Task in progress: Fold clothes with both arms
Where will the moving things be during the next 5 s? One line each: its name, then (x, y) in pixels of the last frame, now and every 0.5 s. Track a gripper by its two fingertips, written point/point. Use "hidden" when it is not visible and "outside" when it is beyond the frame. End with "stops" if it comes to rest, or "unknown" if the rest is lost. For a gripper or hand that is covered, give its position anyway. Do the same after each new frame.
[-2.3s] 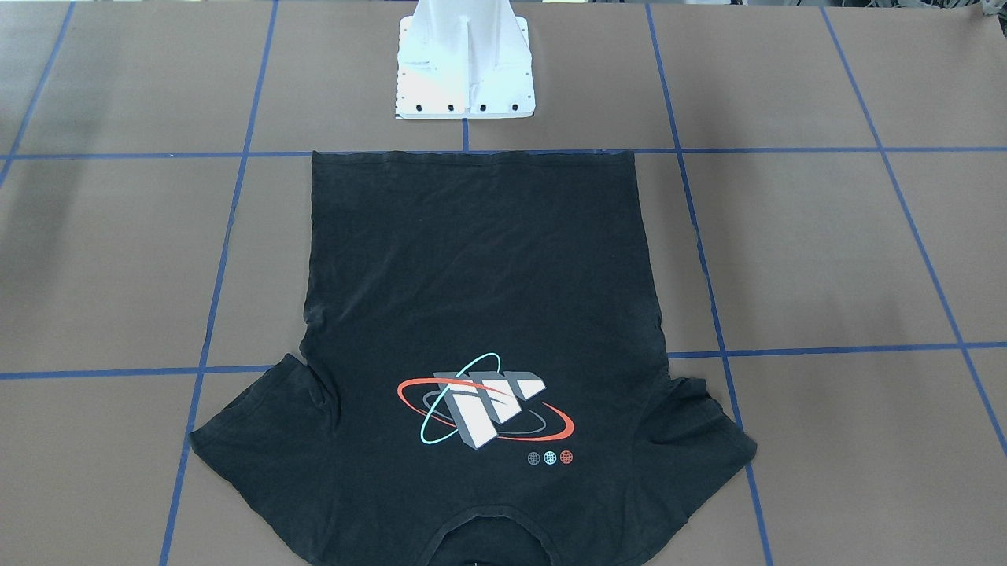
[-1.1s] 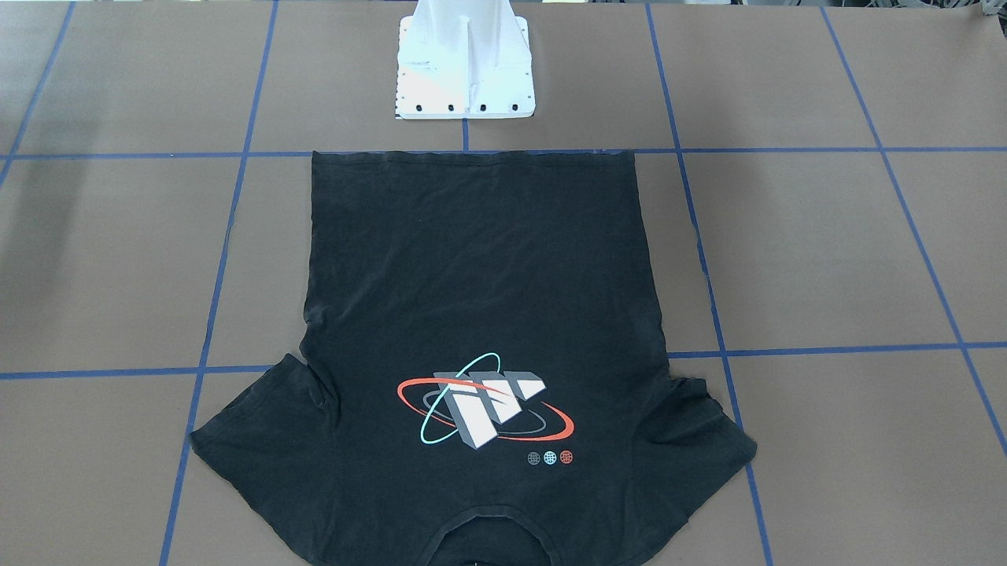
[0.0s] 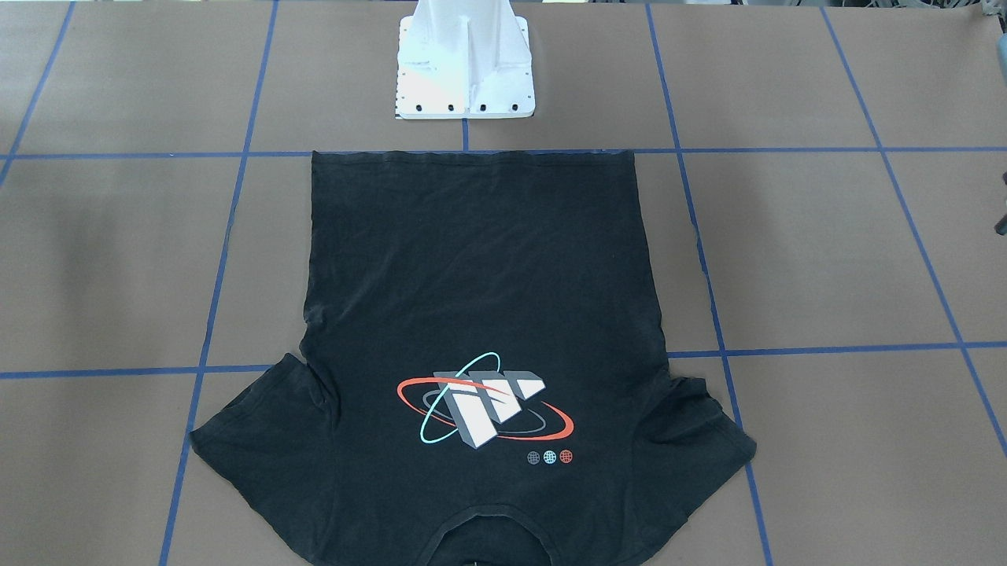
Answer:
black printed T-shirt: (477, 382) (477, 382) (477, 382) (477, 382) (477, 382) (479, 381) (483, 379) (487, 379) (494, 376) stops
robot's left gripper: outside/(1004, 235) outside/(982, 239) outside/(975, 240) outside/(967, 242) outside/(969, 245) outside/(970, 246) outside/(970, 246) outside/(970, 246) outside/(967, 246) outside/(961, 250) (994, 350)/(910, 311)
robot's right gripper: outside (129, 375)/(59, 393) (198, 423)/(133, 438) (226, 429)/(172, 442) (223, 435)/(186, 444) (206, 441)/(205, 441) (234, 439)/(233, 439) (344, 425)/(343, 425) (403, 421)/(402, 421) (418, 420)/(403, 419) (412, 418)/(347, 416)

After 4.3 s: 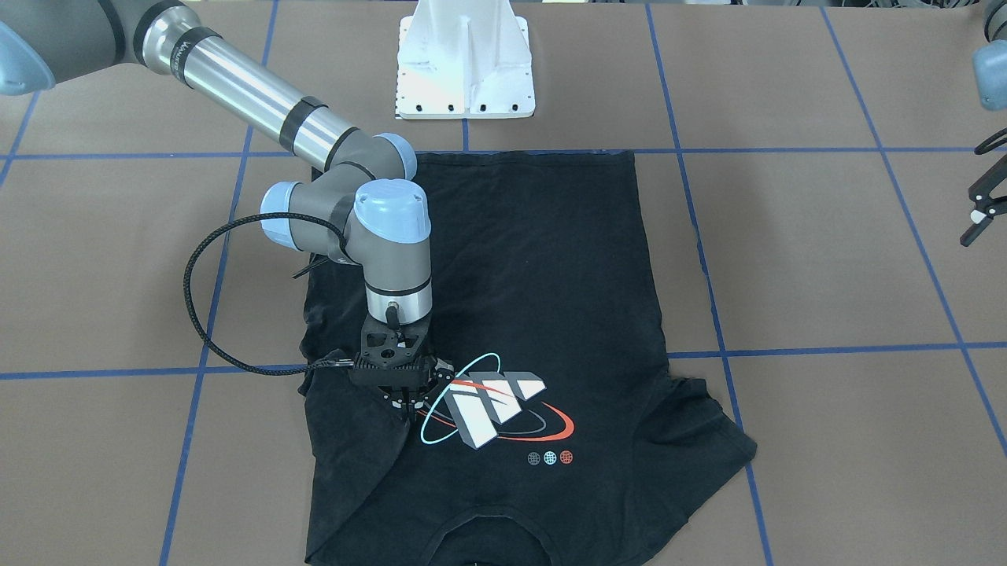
robot's left gripper: outside/(966, 247) outside/(944, 273) (941, 389)/(864, 355) (856, 449)/(787, 432) (793, 455)/(737, 451) (773, 451)/(730, 450) (768, 453)/(736, 452) (765, 454)/(739, 453) (752, 454)/(750, 454) (741, 453)/(741, 453) (694, 453)/(694, 453)
robot's right gripper: (410, 418)/(409, 418) (425, 422)/(384, 420) (353, 405)/(280, 407) (197, 356)/(118, 367) (144, 339)/(64, 355) stops

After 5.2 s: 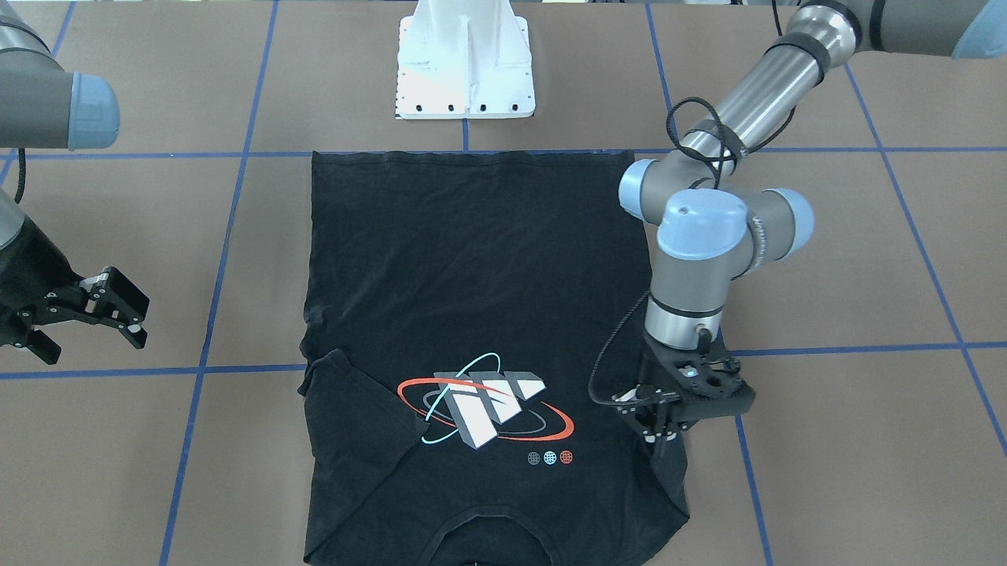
robot's left gripper: (658, 452)/(658, 452) (605, 468)/(604, 468) (608, 478)/(607, 478) (639, 436)/(581, 435) (675, 331)/(610, 316) (689, 237)/(631, 219) (668, 189)/(618, 178) (661, 167)/(616, 159) (637, 154)/(608, 150) stops
robot's right gripper: (142, 343)/(62, 357) (145, 343)/(65, 357) (153, 341)/(75, 355) (170, 332)/(93, 344) (245, 272)/(176, 278) (301, 193)/(243, 197) (309, 161)/(254, 162) stops

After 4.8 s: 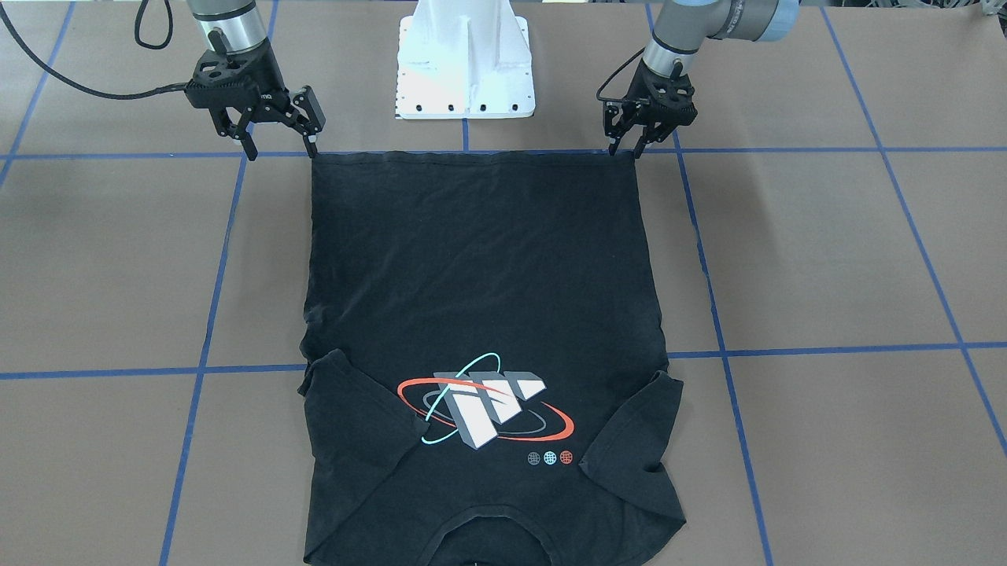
black printed T-shirt: (485, 368) (485, 368) (485, 368) (485, 368) (485, 368) (485, 368) (485, 368) (485, 368) (485, 368) (482, 343) (476, 292)
robot's left gripper: (635, 157)/(612, 154) (634, 158)/(619, 156) (635, 159)/(622, 157) (628, 158)/(627, 158) (622, 156)/(622, 156) (622, 157)/(622, 157) (624, 159)/(624, 159) (625, 160)/(624, 160) (624, 159)/(624, 159) (619, 143)/(619, 143) (619, 58)/(619, 58)
robot's right gripper: (313, 157)/(259, 160) (313, 157)/(259, 160) (314, 157)/(259, 159) (314, 156)/(259, 159) (316, 161)/(263, 163) (327, 164)/(282, 165) (328, 159)/(299, 160) (327, 156)/(305, 156) (319, 156)/(316, 156) (319, 145)/(319, 145) (315, 52)/(315, 52)

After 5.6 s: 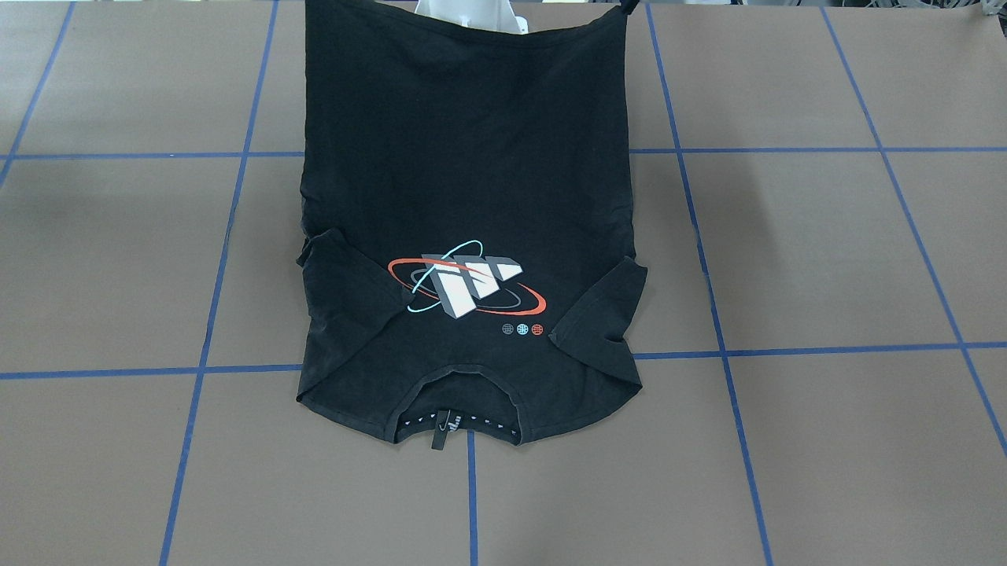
black printed T-shirt: (469, 226) (469, 268) (469, 307) (468, 315) (467, 323) stops
robot's left gripper: (624, 21)/(624, 20) (609, 114)/(609, 114) (644, 188)/(643, 188) (667, 255)/(666, 255) (666, 353)/(666, 353) (667, 387)/(666, 387) (665, 388)/(665, 388) (664, 387)/(664, 387) (667, 387)/(660, 387) (688, 383)/(636, 377) (704, 328)/(645, 314)
robot's right gripper: outside (310, 100)/(309, 100) (285, 173)/(285, 173) (267, 240)/(267, 240) (275, 302)/(275, 302) (281, 346)/(280, 346) (268, 356)/(268, 356) (258, 361)/(257, 361) (254, 365)/(251, 364) (267, 369)/(233, 361) (284, 349)/(219, 339)

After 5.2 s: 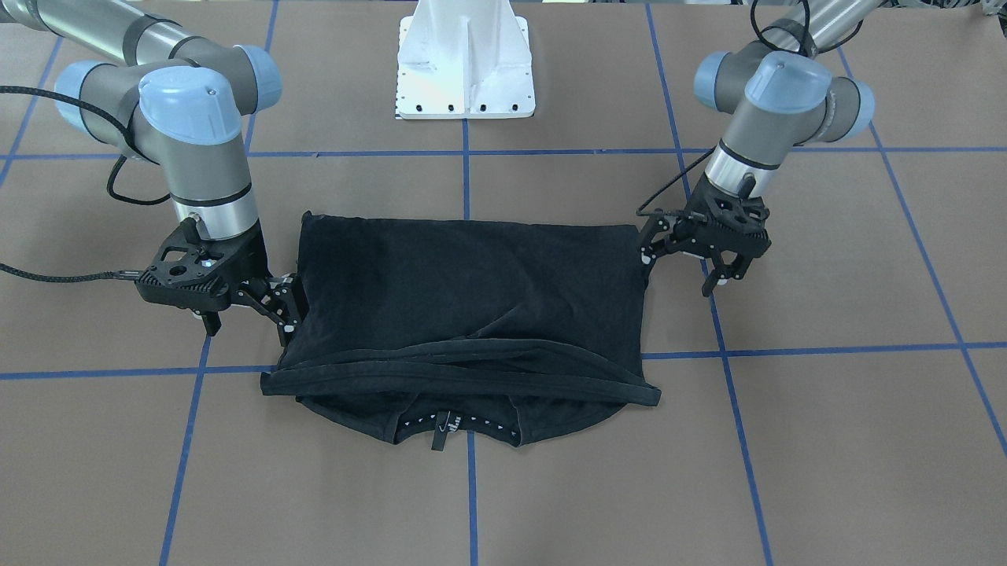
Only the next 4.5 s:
black printed T-shirt: (467, 325) (467, 325) (479, 325) (492, 324) (505, 324) (549, 350) (584, 383) (603, 402) stops
robot's left gripper: (702, 296)/(646, 280) (660, 249)/(613, 233) (641, 242)/(610, 233) (625, 238)/(624, 238) (670, 254)/(669, 253) (754, 381)/(753, 381) (792, 493)/(791, 493) (900, 504)/(846, 484) (929, 479)/(849, 451) (923, 476)/(844, 448)
robot's right gripper: (285, 342)/(219, 333) (286, 340)/(220, 331) (288, 339)/(223, 330) (290, 338)/(225, 329) (296, 335)/(231, 327) (306, 330)/(242, 323) (316, 325)/(252, 318) (354, 322)/(292, 314) (434, 337)/(379, 325) (465, 322)/(419, 314)

